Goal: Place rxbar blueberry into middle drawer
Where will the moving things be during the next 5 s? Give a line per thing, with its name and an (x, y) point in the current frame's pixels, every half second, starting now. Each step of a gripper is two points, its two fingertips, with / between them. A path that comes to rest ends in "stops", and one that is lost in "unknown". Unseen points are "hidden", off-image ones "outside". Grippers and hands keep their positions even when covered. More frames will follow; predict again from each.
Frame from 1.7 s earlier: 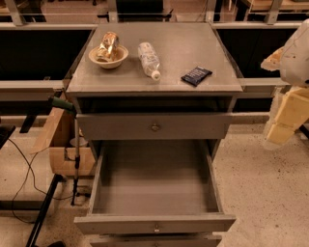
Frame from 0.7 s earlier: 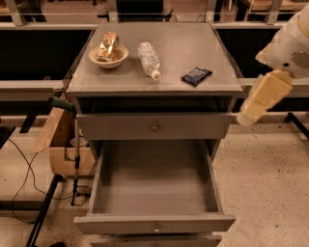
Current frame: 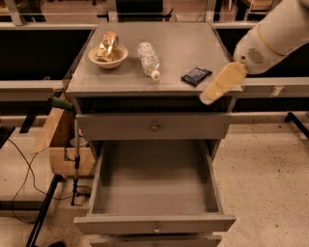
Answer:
robot gripper with yellow fingers: (204, 100)/(208, 92) (196, 94)/(200, 86) (188, 88)/(193, 81) (177, 82)/(183, 75) (177, 82)/(183, 75) (180, 82)/(185, 74) (182, 81)/(187, 73) (182, 82)/(187, 73) (182, 83)/(187, 73) (179, 83)/(186, 74) (178, 82)/(184, 75)

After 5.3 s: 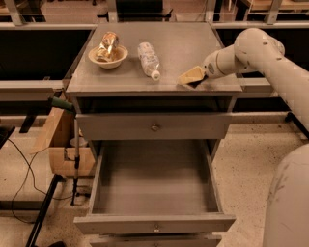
dark blue rxbar blueberry bar: (196, 77) (196, 75) (196, 76) (200, 78) (204, 78) (205, 79) (207, 91) (207, 105) (207, 113) (201, 126) (186, 154)
robot gripper with yellow fingers: (177, 82)/(184, 76) (182, 79)/(186, 73) (183, 78)/(186, 73) (187, 79)/(190, 75) (192, 79)/(195, 74) (191, 81)/(194, 75) (193, 94)/(197, 87) (193, 109)/(200, 96) (192, 117)/(200, 102) (187, 130)/(195, 114) (173, 157)/(182, 140)

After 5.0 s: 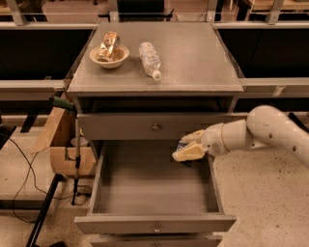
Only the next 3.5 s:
dark blue rxbar blueberry bar: (186, 154) (176, 165) (169, 168) (164, 167) (159, 165) (157, 167) (154, 169) (153, 168)
robot gripper with yellow fingers: (173, 157)/(182, 140) (165, 168)/(173, 152) (159, 171)/(167, 156) (154, 170)/(162, 156) (150, 168)/(158, 155) (147, 170)/(155, 158) (145, 171)/(153, 160) (144, 170)/(153, 157)

